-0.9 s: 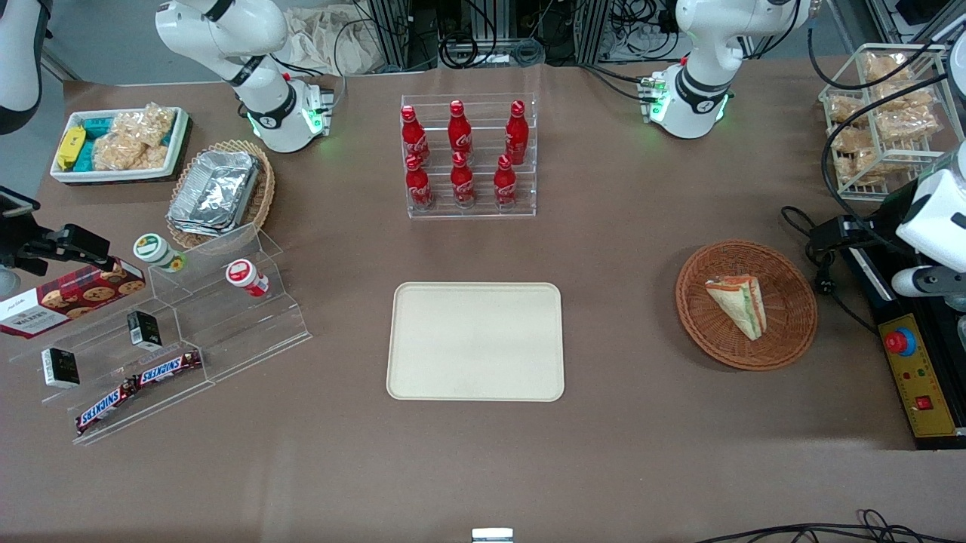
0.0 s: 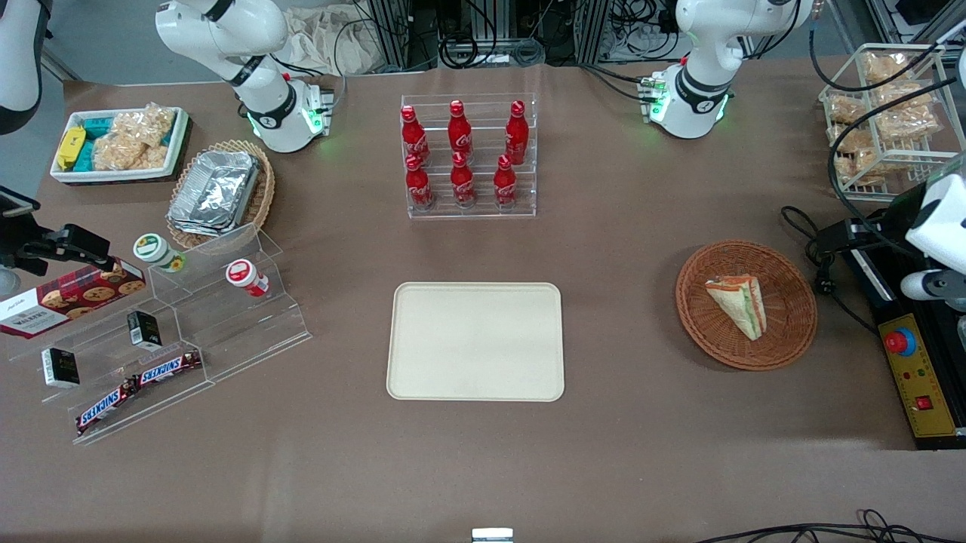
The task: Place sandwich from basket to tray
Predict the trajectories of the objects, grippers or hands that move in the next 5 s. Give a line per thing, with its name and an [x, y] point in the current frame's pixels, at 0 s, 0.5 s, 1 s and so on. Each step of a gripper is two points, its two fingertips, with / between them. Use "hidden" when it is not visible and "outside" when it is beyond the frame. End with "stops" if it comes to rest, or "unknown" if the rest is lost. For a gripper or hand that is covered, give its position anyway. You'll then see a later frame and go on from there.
wrapped triangular sandwich: [740, 303] [740, 303] [740, 303] [740, 303] [740, 303] [741, 302] [742, 301] [732, 284] [708, 276] [633, 303] [557, 330]
gripper: [822, 262]/[887, 257] [822, 263]/[884, 255] [788, 282]/[840, 275] [754, 303]/[796, 290] [736, 308]/[773, 293] [728, 315]/[760, 301] [742, 308]/[755, 303] [775, 277]/[782, 274] [694, 280]/[702, 279] [568, 313]/[575, 313] [541, 340]/[548, 339]

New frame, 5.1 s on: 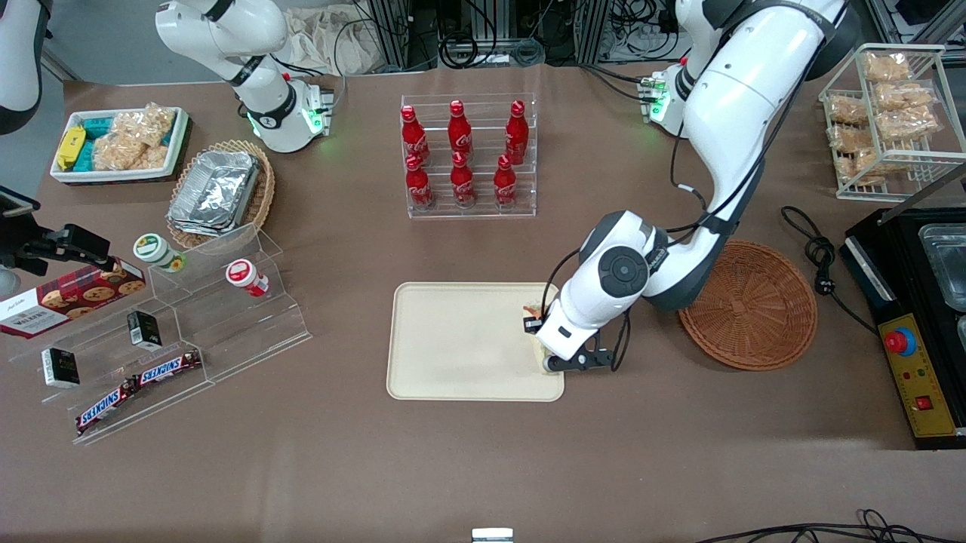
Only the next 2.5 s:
gripper: [540, 341]/[547, 340] [537, 340]/[545, 339] [520, 340]/[554, 335] [573, 329]/[620, 319] [726, 287]/[784, 275] [822, 259]/[887, 256]

